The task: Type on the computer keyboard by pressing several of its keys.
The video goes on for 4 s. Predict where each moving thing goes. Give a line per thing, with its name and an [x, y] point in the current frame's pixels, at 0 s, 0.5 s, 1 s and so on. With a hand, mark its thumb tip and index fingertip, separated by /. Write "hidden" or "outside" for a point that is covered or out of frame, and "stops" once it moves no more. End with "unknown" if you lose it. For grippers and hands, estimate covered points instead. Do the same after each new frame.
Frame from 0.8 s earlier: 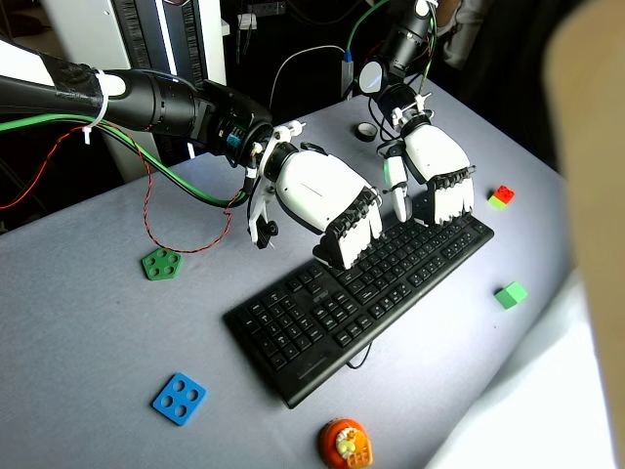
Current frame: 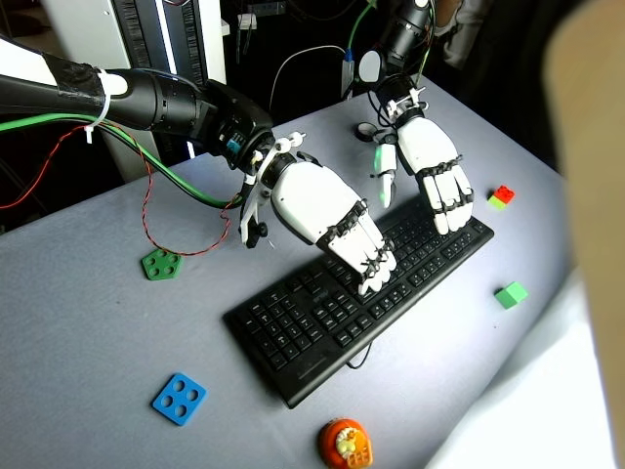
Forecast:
left white robot hand: [334, 227]/[393, 267] [340, 230]/[385, 260] [344, 232]/[386, 262] [348, 232]/[394, 266] [347, 233]/[392, 266] [346, 234]/[390, 267] [344, 234]/[388, 269] [337, 234]/[384, 278] [330, 234]/[380, 287]
right white robot hand: [386, 206]/[442, 233] [379, 204]/[422, 233] [379, 205]/[419, 232] [382, 208]/[417, 232] [388, 210]/[428, 233] [394, 211]/[439, 235] [398, 213]/[448, 237] [396, 217]/[452, 237] [394, 221]/[456, 238]

